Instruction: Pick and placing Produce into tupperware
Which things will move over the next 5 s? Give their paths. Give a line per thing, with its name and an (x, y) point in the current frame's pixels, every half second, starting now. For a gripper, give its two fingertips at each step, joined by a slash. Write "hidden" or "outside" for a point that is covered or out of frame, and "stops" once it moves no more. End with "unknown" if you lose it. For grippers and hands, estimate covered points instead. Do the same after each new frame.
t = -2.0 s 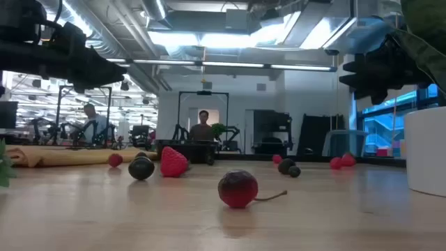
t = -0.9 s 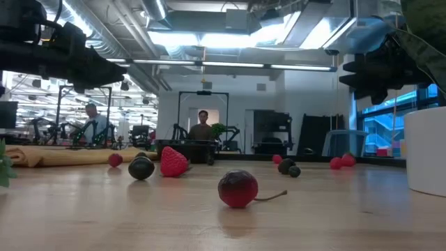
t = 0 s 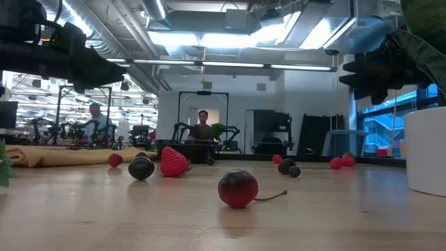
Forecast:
robot's left gripper: (125, 80)/(127, 74) (125, 80)/(127, 74) (124, 79)/(127, 74) (136, 51)/(136, 46) (155, 84)/(159, 79) (156, 111)/(164, 106) (154, 124)/(162, 119) (149, 134)/(161, 128) (139, 148)/(152, 146) (132, 163)/(145, 165) (134, 163)/(144, 165)

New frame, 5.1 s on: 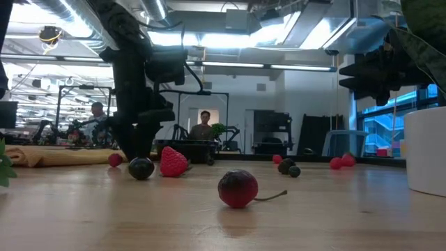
small dark blueberry: (141, 158) (140, 158) (140, 158) (155, 125) (183, 83) (195, 74) (196, 96) (202, 119) (198, 127) (193, 135) (193, 136)
robot's left gripper: (134, 163)/(144, 165) (136, 163)/(144, 164) (138, 163)/(143, 164) (144, 142)/(148, 138) (195, 72)/(198, 65) (192, 79)/(196, 75) (198, 113)/(202, 111) (203, 125)/(206, 122) (196, 130)/(199, 129) (193, 139)/(197, 138) (193, 139)/(197, 138)

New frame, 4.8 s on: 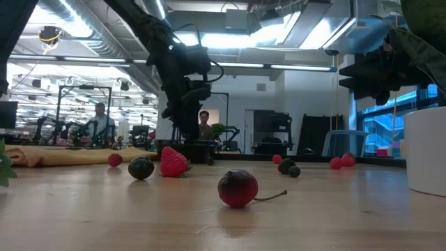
robot's left gripper: (193, 139)/(197, 138) (193, 139)/(197, 138) (192, 139)/(198, 137) (213, 116)/(216, 110) (222, 112)/(225, 106) (232, 99)/(241, 96) (219, 105)/(233, 100) (209, 145)/(225, 141) (204, 157)/(220, 154) (204, 163)/(220, 161) (204, 164)/(220, 162)

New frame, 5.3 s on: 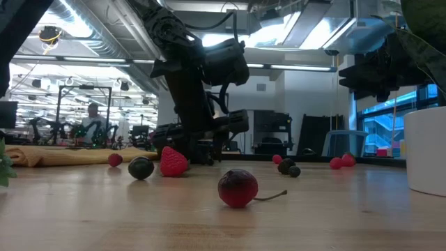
small dark berry: (209, 160) (208, 160) (210, 160) (211, 139) (212, 119) (198, 109) (194, 126) hidden hidden hidden hidden
robot's left gripper: (203, 165)/(217, 163) (206, 165)/(212, 165) (208, 168)/(214, 167) (215, 145)/(221, 145) (208, 121)/(213, 121) (194, 110)/(198, 109) (191, 127)/(195, 126) (190, 146)/(195, 146) stops

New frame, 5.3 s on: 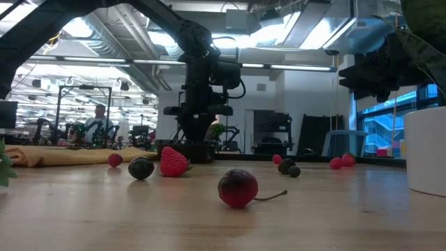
red raspberry: (115, 160) (115, 160) (115, 160) (115, 160) (115, 160) (115, 160) (115, 160) (115, 160) (150, 131) (180, 101) (192, 106)
robot's left gripper: (191, 146)/(197, 147) (189, 140)/(197, 141) (184, 91)/(192, 88) (155, 81)/(162, 79) (124, 132)/(131, 133) (115, 152)/(123, 153) (110, 165)/(118, 166) (111, 165)/(116, 166) (148, 138)/(154, 137) (183, 104)/(189, 101) (192, 108)/(198, 106)

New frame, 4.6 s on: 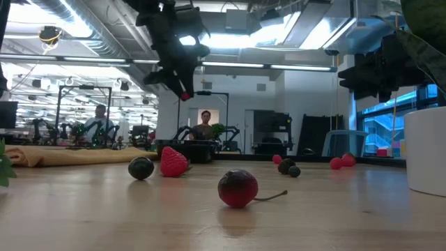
red raspberry: (185, 96) (194, 108) (194, 135) (194, 136) (194, 137) (194, 137) hidden hidden hidden hidden hidden
robot's left gripper: (185, 100)/(191, 97) (193, 114)/(199, 113) (193, 140)/(199, 139) (193, 140)/(198, 139) (193, 140)/(198, 139) (192, 140)/(198, 139) (190, 137)/(201, 136) (203, 87)/(213, 82) (220, 43)/(226, 29) (198, 48)/(197, 31) (188, 98)/(188, 86)

